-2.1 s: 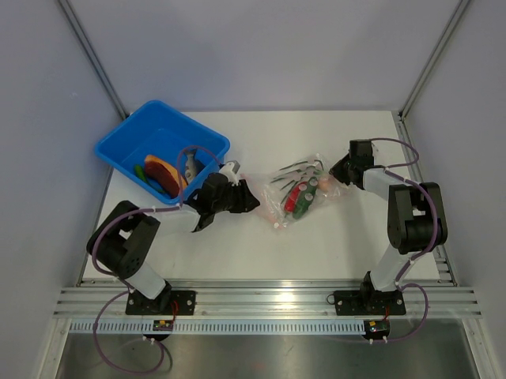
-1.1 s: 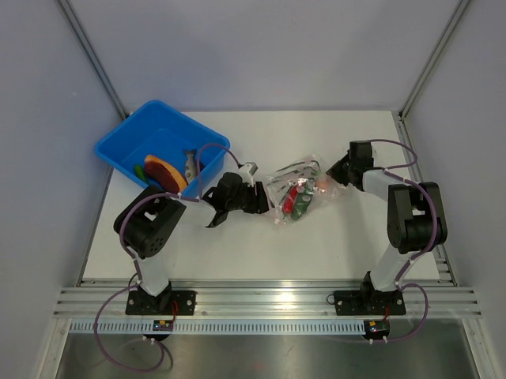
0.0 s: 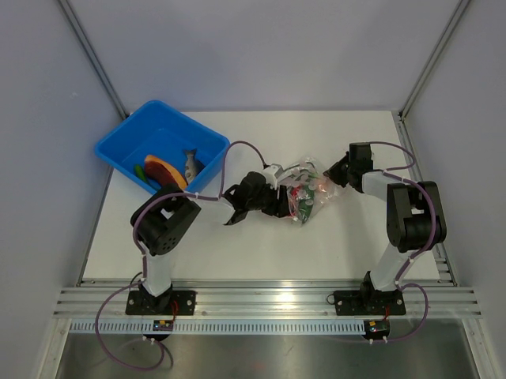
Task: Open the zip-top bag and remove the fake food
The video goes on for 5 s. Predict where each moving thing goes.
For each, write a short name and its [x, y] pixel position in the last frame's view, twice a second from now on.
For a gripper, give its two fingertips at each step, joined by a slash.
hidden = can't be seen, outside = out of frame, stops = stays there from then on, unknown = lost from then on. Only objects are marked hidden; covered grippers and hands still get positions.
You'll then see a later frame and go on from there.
robot's left gripper: [283, 206]/[293, 209] [283, 206]/[295, 210] [280, 201]/[293, 205] [280, 200]/[293, 204] [280, 200]/[293, 205] [280, 200]/[294, 205] [280, 201]/[289, 204] [278, 202]/[286, 205] [273, 201]/[282, 205] [270, 193]/[283, 200] [278, 194]/[290, 201]
robot's right gripper: [325, 173]/[325, 173] [324, 170]/[331, 178] [319, 162]/[333, 173] [321, 182]/[338, 197] [310, 185]/[325, 198] [312, 194]/[316, 197] [313, 196]/[313, 196] [315, 196]/[315, 196] [327, 196]/[327, 196] stops

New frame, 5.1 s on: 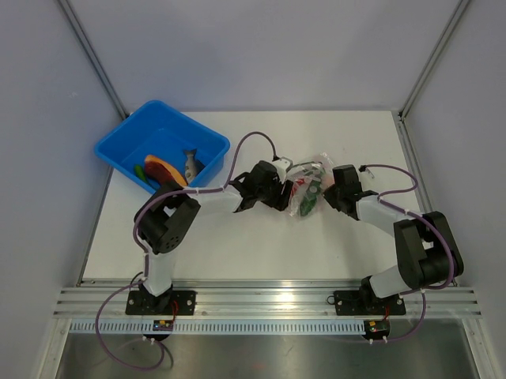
red chili pepper: [294, 189] [291, 191] [290, 192] [285, 192] [274, 183] [261, 174] [238, 167] [205, 156] [176, 155] [172, 167] [175, 177]
green onion: [303, 172] [301, 172] [302, 172] [304, 173] [308, 176] stops
robot's left gripper: [277, 196]/[290, 203] [280, 196]/[293, 204] [286, 197]/[293, 201] [279, 196]/[285, 200] [270, 192]/[277, 195] [256, 183]/[264, 185] [233, 179]/[240, 181] [198, 170]/[206, 169] [172, 178]/[179, 174] [171, 178]/[177, 173] [165, 182]/[181, 169]
robot's right gripper: [326, 195]/[326, 195] [323, 195]/[323, 195] [322, 196]/[322, 196] [326, 196]/[326, 196] [333, 197]/[333, 197] stops

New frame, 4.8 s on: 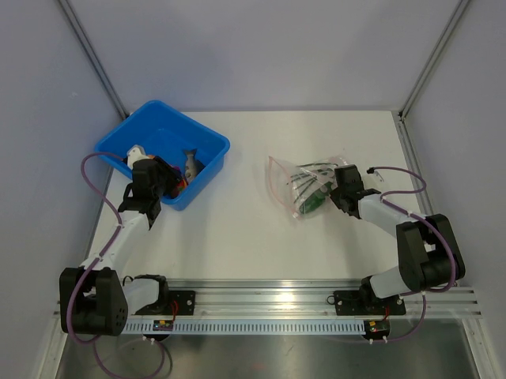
green cucumber: [315, 199] [315, 199] [315, 199] [314, 199] [313, 198] [311, 197] [309, 196] stops
robot's left gripper: [169, 179]/[178, 171] [162, 184]/[180, 167] [159, 183]/[178, 166] [185, 178]/[207, 169] [230, 185]/[248, 185] [249, 179]/[264, 181] [270, 183]/[283, 187] [262, 186]/[277, 189] [269, 183]/[285, 186] [279, 190]/[279, 190] [276, 185]/[282, 186]
robot's right gripper: [336, 197]/[336, 197] [335, 196]/[335, 196] [335, 196]/[335, 196] [334, 196]/[334, 196] [333, 195]/[333, 195] [331, 195]/[331, 195] [327, 194]/[327, 194] stops

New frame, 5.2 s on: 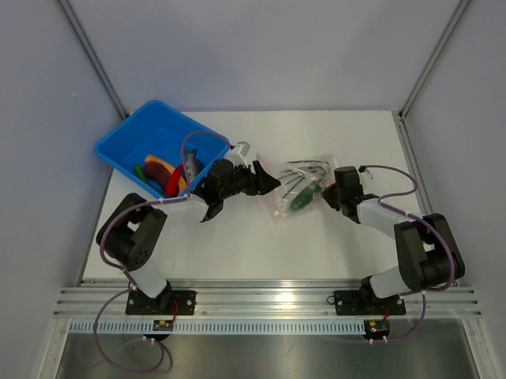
green onion: [302, 175] [302, 175] [302, 175] [302, 175] [300, 175] [299, 175] [297, 175] [295, 174] [294, 175] [292, 175] [289, 175]
pinkish egg: [330, 184] [330, 184] [330, 184] [329, 184] [328, 184] [326, 184] [325, 184] [323, 184] [321, 183] [320, 183] [315, 183]
robot's left gripper: [269, 182]/[280, 182] [256, 183]/[264, 182] [262, 184]/[266, 183] [265, 187]/[270, 186] [273, 190]/[279, 190] [275, 194]/[286, 194] [278, 197]/[291, 198] [277, 200]/[291, 202] [278, 199]/[291, 201] [280, 201]/[293, 203] [285, 199]/[297, 201]
robot's right gripper: [323, 194]/[323, 194] [323, 194]/[323, 194] [323, 194]/[323, 194] [323, 194]/[323, 194] [322, 194]/[322, 194] [321, 194]/[321, 194] [320, 194]/[320, 194] [318, 192]/[318, 192] [316, 191]/[316, 191] [313, 190]/[317, 195] [310, 195]/[311, 196]

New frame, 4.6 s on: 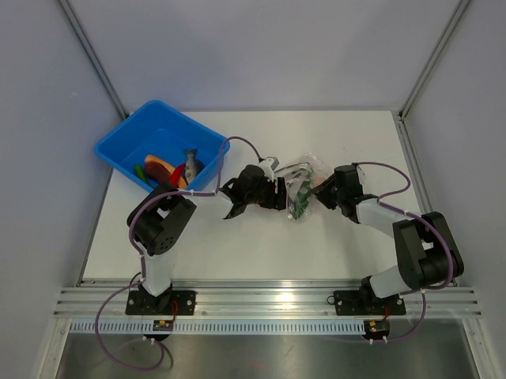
green cucumber: [301, 199] [297, 200] [293, 201] [288, 199] [287, 197] [288, 195] [288, 194] [289, 193] [287, 190] [281, 188] [272, 189]
green onion: [292, 175] [287, 175] [283, 174] [282, 174] [283, 174] [286, 174] [288, 174] [292, 173] [297, 172] [301, 172] [304, 172]
pinkish egg: [319, 183] [314, 184] [308, 184] [307, 184] [308, 183] [311, 183] [314, 183] [318, 183] [322, 184] [327, 183] [332, 182]
robot's left gripper: [280, 200]/[293, 202] [285, 200]/[298, 202] [286, 201]/[299, 204] [283, 202]/[296, 205] [282, 201]/[295, 205] [283, 199]/[294, 202] [282, 199]/[293, 203] [284, 199]/[295, 203] [284, 193]/[295, 197] [279, 194]/[289, 197] [265, 196]/[276, 198]
robot's right gripper: [312, 190]/[316, 195] [308, 196]/[308, 196] [302, 196]/[302, 196] [301, 194]/[301, 194] [301, 194]/[301, 194] [304, 192]/[304, 192] [312, 195]/[312, 195] [317, 197]/[317, 197] [320, 194]/[320, 194] [323, 194]/[323, 194] [334, 193]/[334, 193]

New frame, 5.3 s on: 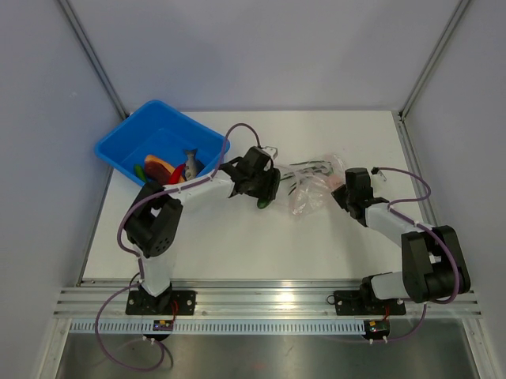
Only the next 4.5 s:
green cucumber: [270, 189] [261, 192] [250, 183] [209, 166] [181, 167] [175, 167] [172, 168] [178, 171] [186, 169] hidden
robot's left gripper: [262, 194]/[273, 197] [257, 201]/[268, 205] [245, 189]/[256, 192] [207, 175]/[218, 173] [179, 177]/[188, 171] [171, 178]/[180, 171] [170, 178]/[178, 171] [167, 181]/[180, 169] [184, 179]/[200, 169] [204, 184]/[222, 179]

